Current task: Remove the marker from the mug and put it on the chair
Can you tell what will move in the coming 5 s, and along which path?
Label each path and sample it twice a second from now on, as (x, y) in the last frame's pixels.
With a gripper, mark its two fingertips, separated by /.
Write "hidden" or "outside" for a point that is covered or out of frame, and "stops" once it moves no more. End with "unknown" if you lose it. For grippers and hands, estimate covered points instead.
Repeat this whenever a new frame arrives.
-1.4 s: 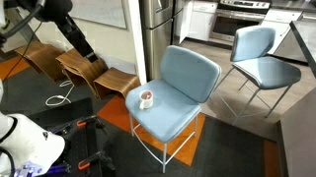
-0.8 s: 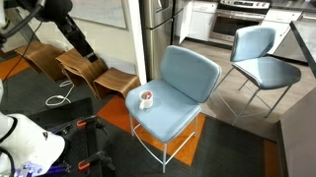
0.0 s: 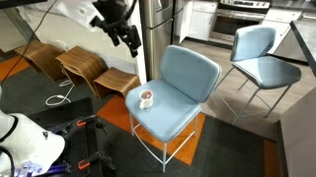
gripper: (136, 55)/(119, 46) (155, 67)/(140, 60) (158, 77)/(145, 71) (158, 81)/(146, 75) (154, 85)/(144, 79) (151, 92)/(144, 87) (148, 95)/(142, 91) (148, 97)/(143, 93) (149, 99)/(143, 94) (149, 99)/(145, 96) (149, 98)/(147, 97)

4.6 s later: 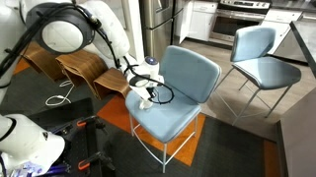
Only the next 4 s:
red marker: (147, 98) (147, 97) (144, 91) (150, 84) (161, 87) (166, 93) (164, 98) (167, 98) (168, 97)
gripper: (149, 98)/(146, 96) (148, 98)/(146, 96) (147, 89)/(145, 87) (154, 82)/(152, 80) (165, 86)/(164, 84) (169, 93)/(168, 91) (167, 99)/(166, 97) (175, 97)/(172, 92) (181, 90)/(174, 82)

